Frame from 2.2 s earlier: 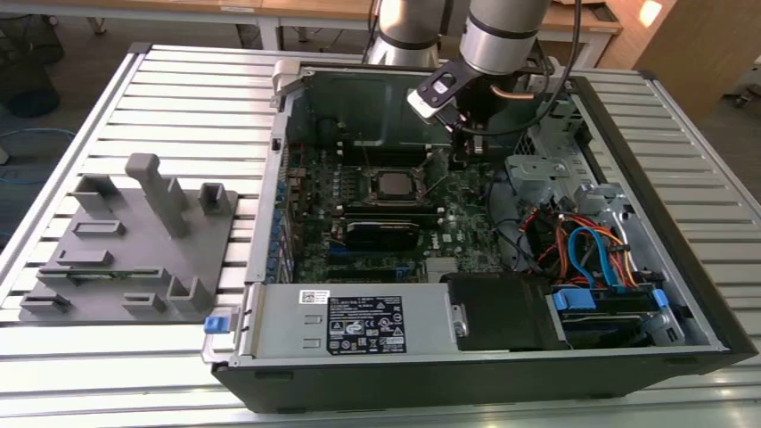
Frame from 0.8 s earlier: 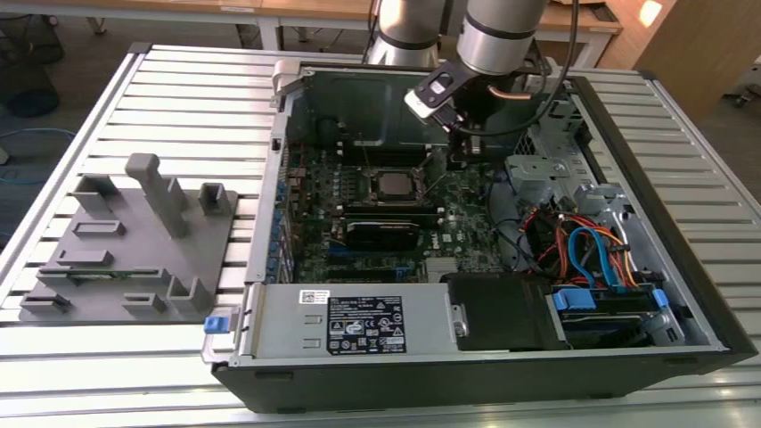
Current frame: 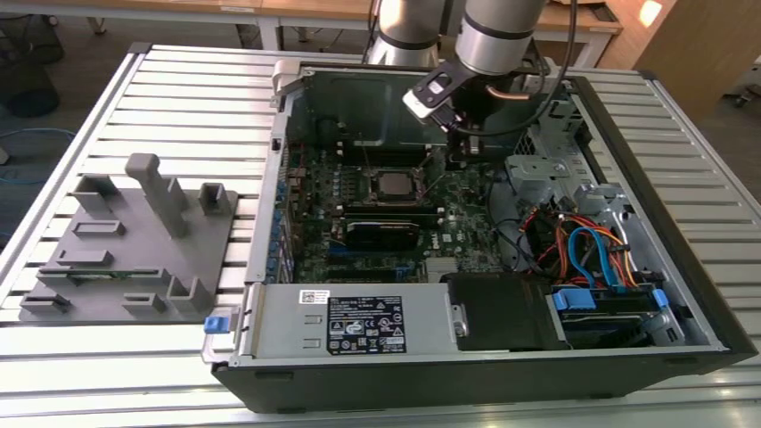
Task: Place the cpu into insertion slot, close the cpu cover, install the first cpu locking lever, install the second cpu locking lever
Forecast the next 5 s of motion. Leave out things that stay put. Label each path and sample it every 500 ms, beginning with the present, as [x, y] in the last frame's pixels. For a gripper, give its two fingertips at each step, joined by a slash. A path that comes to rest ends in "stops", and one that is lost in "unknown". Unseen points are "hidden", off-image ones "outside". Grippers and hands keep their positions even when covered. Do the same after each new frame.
gripper: [451, 169]/[451, 169] [450, 169]/[450, 169] [449, 169]/[449, 169] [448, 169]/[448, 169] [447, 169]/[446, 169] [446, 169]/[445, 169] [444, 169]/[444, 169] [443, 169]/[443, 169] [436, 169]/[436, 169] stops

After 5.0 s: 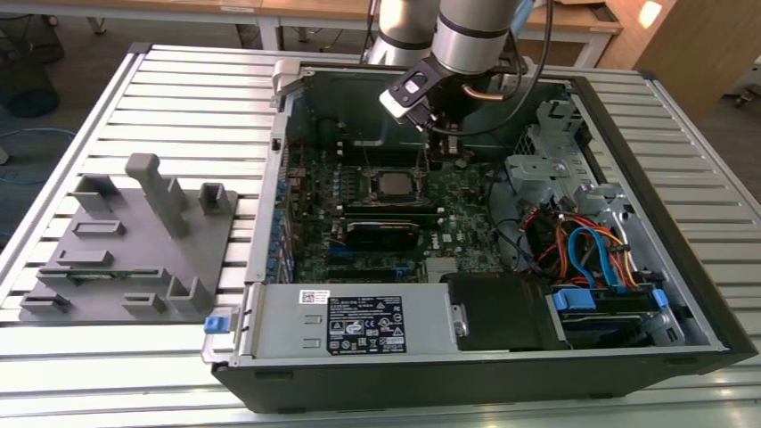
metal CPU socket cover: [421, 169] [420, 169] [419, 169] [419, 169] [417, 169] [413, 170] [404, 176] [398, 180] stops
gripper: [434, 169]/[434, 169] [433, 169]/[433, 169] [432, 170]/[432, 170] [432, 170]/[432, 170] [432, 170]/[432, 170] [426, 171]/[426, 171] [416, 172]/[416, 172] [409, 175]/[409, 175] [406, 177]/[406, 177] [402, 177]/[402, 177] [396, 178]/[396, 178]

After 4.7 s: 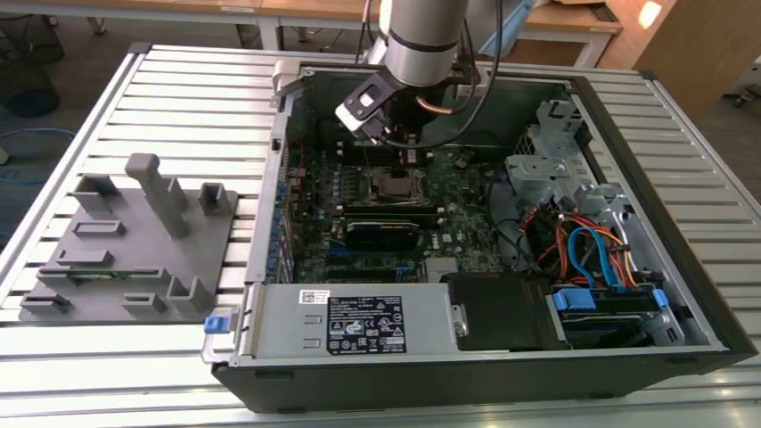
gripper: [400, 177]/[400, 177] [394, 178]/[394, 178] [389, 180]/[389, 180] stops

